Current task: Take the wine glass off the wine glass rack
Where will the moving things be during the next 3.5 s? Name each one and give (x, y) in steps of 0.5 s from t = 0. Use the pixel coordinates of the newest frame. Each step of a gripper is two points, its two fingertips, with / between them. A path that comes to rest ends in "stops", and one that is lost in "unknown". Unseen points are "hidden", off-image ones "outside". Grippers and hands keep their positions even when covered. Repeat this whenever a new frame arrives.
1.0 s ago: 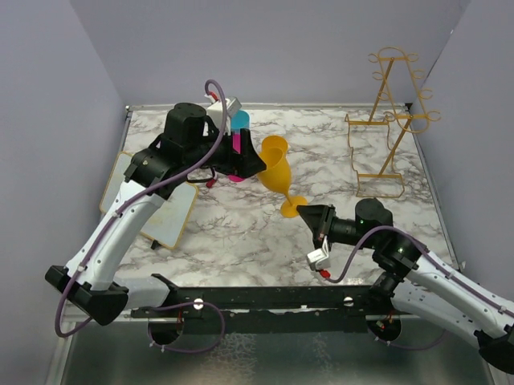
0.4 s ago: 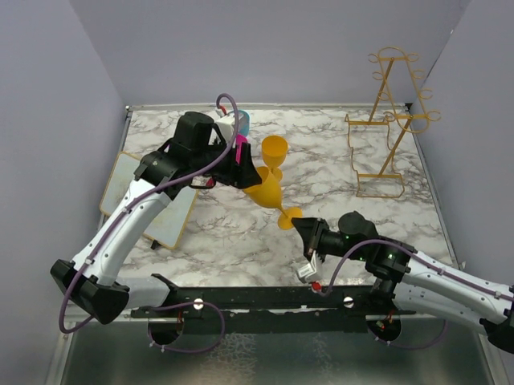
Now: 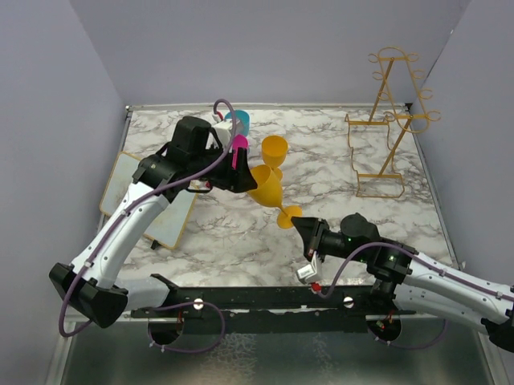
orange plastic wine glass: (271, 193) (270, 194) (263, 195) (242, 194) (234, 191) stops
robot's left gripper: (243, 180)/(257, 185) (253, 186)/(258, 188) (250, 184)/(250, 184) (225, 183)/(225, 183) (220, 183)/(221, 183) (216, 180)/(223, 183) (205, 149)/(228, 155) (163, 89)/(200, 98)
robot's right gripper: (291, 220)/(291, 220) (291, 221)/(290, 220) (294, 227)/(285, 215) (290, 222)/(287, 195) (278, 183)/(303, 154) (287, 156)/(316, 138) (310, 121)/(340, 110) (358, 109)/(393, 100)

